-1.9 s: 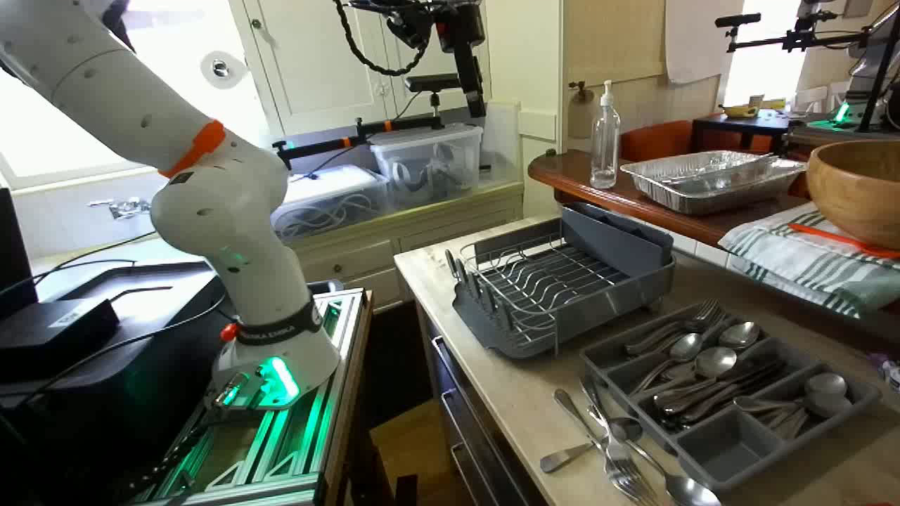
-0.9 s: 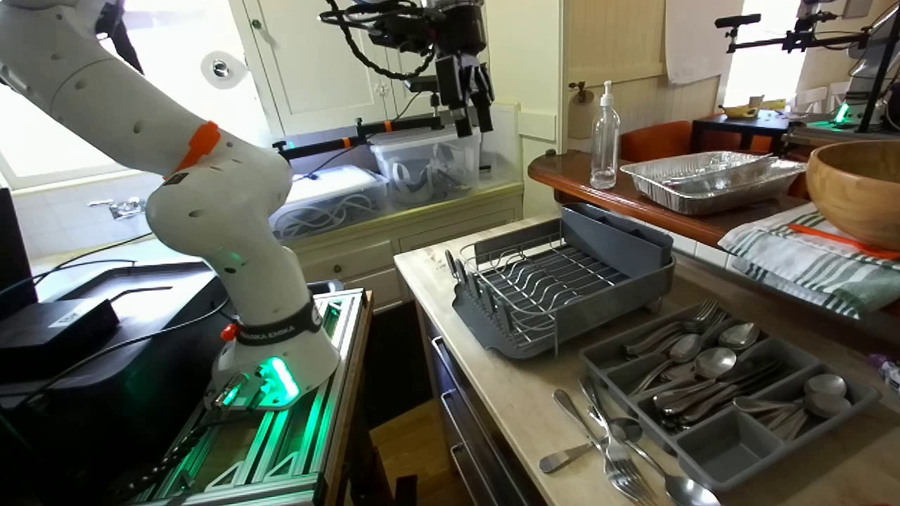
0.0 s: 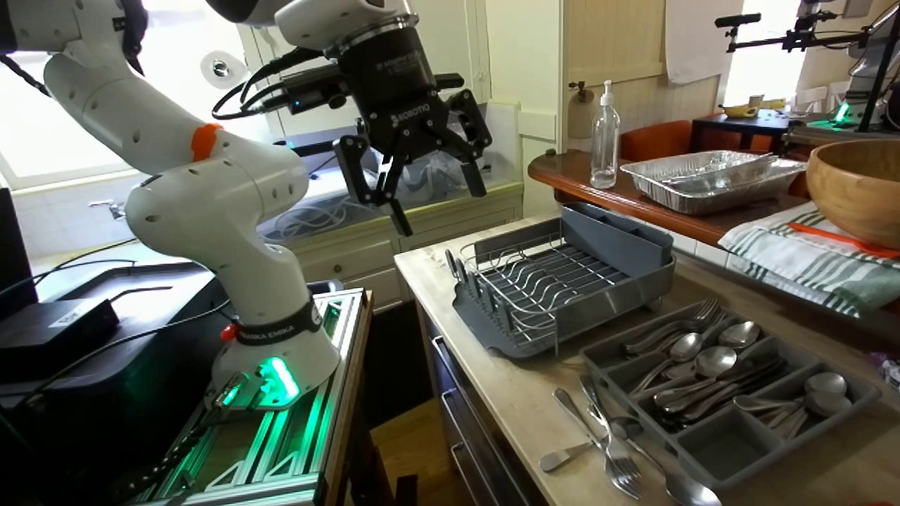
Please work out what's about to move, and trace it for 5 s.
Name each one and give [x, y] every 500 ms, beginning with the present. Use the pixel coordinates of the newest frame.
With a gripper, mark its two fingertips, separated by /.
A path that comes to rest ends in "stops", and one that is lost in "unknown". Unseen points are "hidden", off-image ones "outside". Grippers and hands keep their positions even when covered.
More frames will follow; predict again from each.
gripper: [410, 236]/[477, 201] [411, 233]/[478, 198] [413, 269]/[482, 232] [439, 355]/[504, 310] [497, 389]/[547, 339] [516, 408]/[557, 360] [519, 410]/[559, 362] [538, 429]/[574, 378] [557, 451]/[588, 397] [579, 472]/[606, 418] [598, 491]/[622, 435]

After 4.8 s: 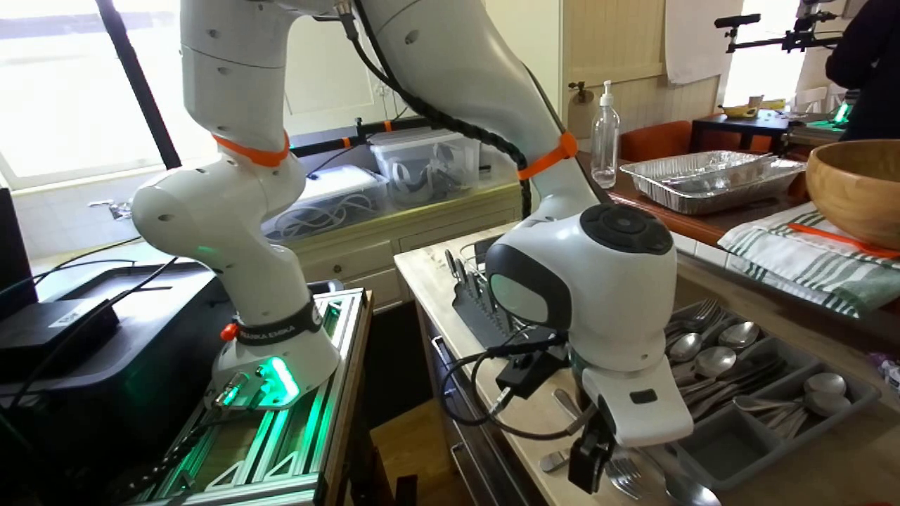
gripper: [589, 485]/[615, 430] [613, 490]/[632, 442] [617, 492]/[639, 436] [615, 488]/[636, 433] [608, 468]/[627, 422] [611, 469]/[629, 423] [616, 477]/[634, 425] [615, 486]/[628, 447] [629, 482]/[632, 470] [626, 489]/[634, 461] [627, 487]/[634, 461]

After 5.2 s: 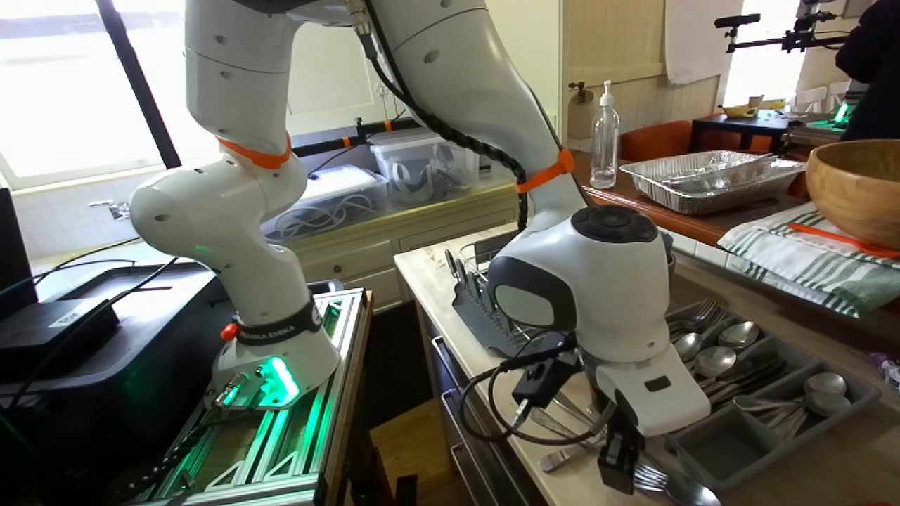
gripper: [625, 489]/[635, 449] [619, 481]/[632, 426] [626, 453]/[630, 431] [618, 455]/[625, 421] [601, 461]/[615, 410] [606, 443]/[611, 422] [608, 436]/[610, 426] [599, 443]/[607, 412] [586, 451]/[600, 400] [586, 447]/[596, 411] [585, 448]/[599, 398]

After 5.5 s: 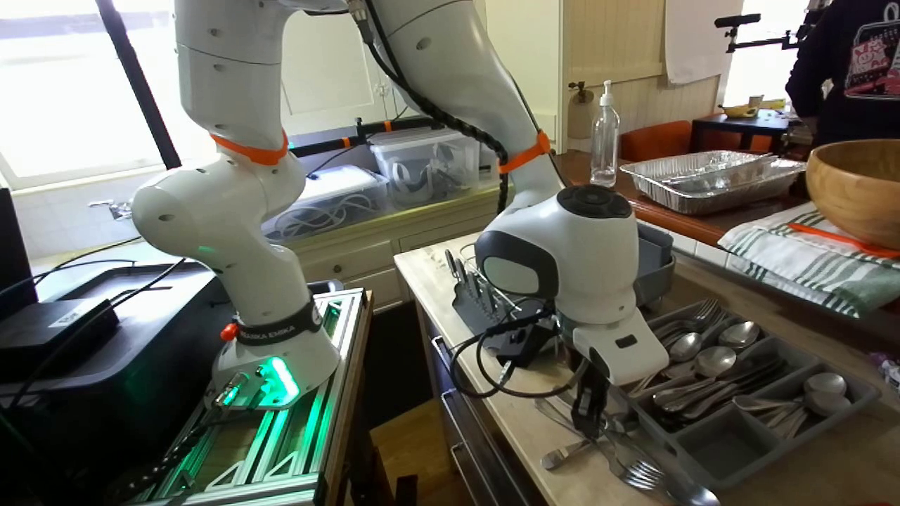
silver fork: [598, 447] [598, 447] [598, 448] [598, 449] [593, 456] [588, 462] stops
gripper: [591, 435]/[598, 405] [589, 432]/[594, 409] [590, 428]/[592, 420] [591, 426]/[592, 425] [584, 442]/[592, 415] [579, 451]/[591, 409] [586, 440]/[590, 428] [588, 437]/[591, 428] [581, 452]/[591, 414] [584, 449]/[590, 430] [588, 440]/[590, 435]

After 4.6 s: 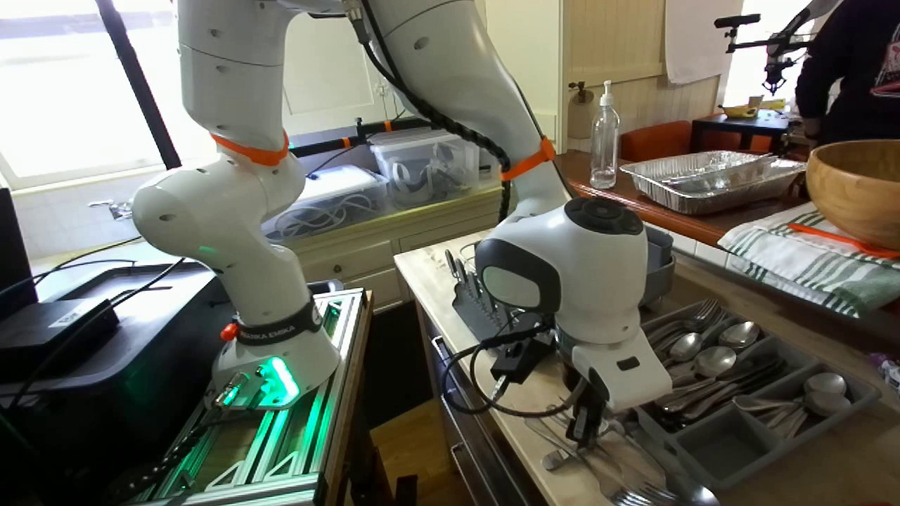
silver fork: [609, 454] [610, 442] [609, 438] [609, 437] [608, 440] [606, 445] [605, 448] [605, 444] [601, 443] [597, 432] [593, 425]
gripper: [586, 446]/[589, 434] [588, 439]/[590, 434] [586, 430]/[586, 428] [584, 429]/[585, 427] [581, 435]/[582, 429] [581, 443]/[586, 424] [578, 450]/[587, 419] [579, 445]/[582, 435] [577, 444]/[580, 434] [576, 436]/[578, 426] [575, 430]/[578, 421]

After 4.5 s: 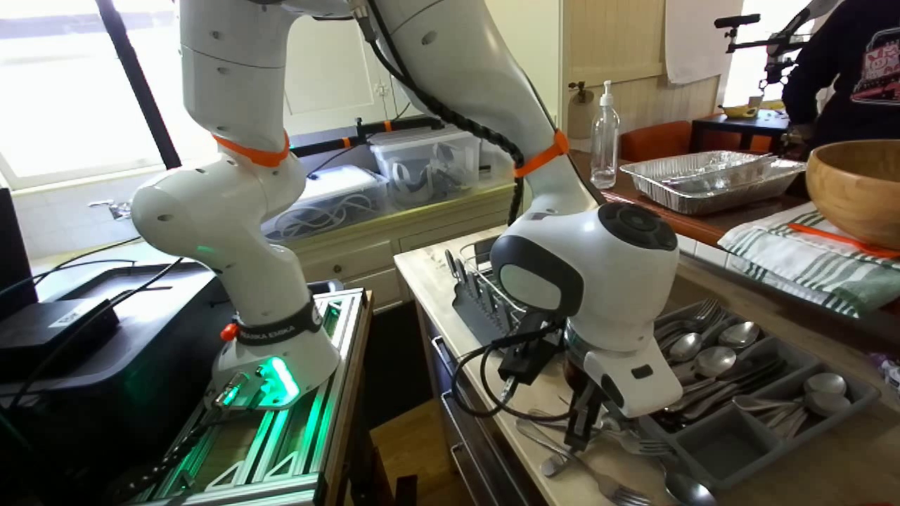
silver fork: [598, 433] [593, 426] [589, 419] [585, 412] stops
gripper: [576, 436]/[578, 426] [576, 431]/[578, 422] [568, 415]/[571, 406] [563, 400]/[566, 392] [556, 393]/[559, 385] [559, 405]/[564, 388] [570, 424]/[579, 380] [570, 434]/[577, 387] [568, 431]/[571, 406] [571, 424]/[572, 419] [569, 421]/[570, 416]

